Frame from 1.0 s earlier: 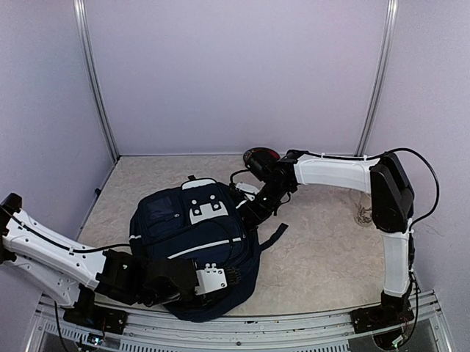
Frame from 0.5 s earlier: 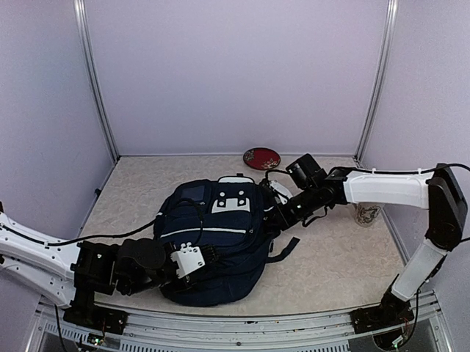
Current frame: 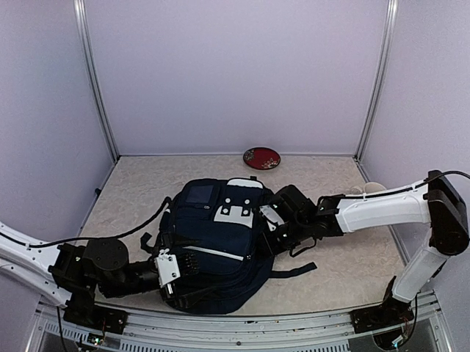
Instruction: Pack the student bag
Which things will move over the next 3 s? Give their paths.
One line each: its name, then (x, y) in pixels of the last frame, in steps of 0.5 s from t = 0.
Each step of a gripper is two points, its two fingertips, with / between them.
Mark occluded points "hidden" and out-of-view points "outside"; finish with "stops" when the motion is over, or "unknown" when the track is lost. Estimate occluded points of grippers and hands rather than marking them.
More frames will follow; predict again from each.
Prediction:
navy blue backpack: (215, 243) (198, 242) (198, 240) (204, 237) (207, 237) (210, 237) (211, 237)
robot's left gripper: (203, 242)/(215, 287) (211, 271)/(217, 295) (203, 263)/(210, 279) (211, 260)/(213, 264) (212, 257)/(214, 261) (221, 259)/(229, 277) (180, 180)/(209, 198)
robot's right gripper: (256, 251)/(256, 251) (229, 261)/(229, 261) (234, 257)/(234, 256) (251, 239)/(252, 239) (251, 235)/(252, 235) (262, 213)/(276, 209) (305, 196)/(325, 198)

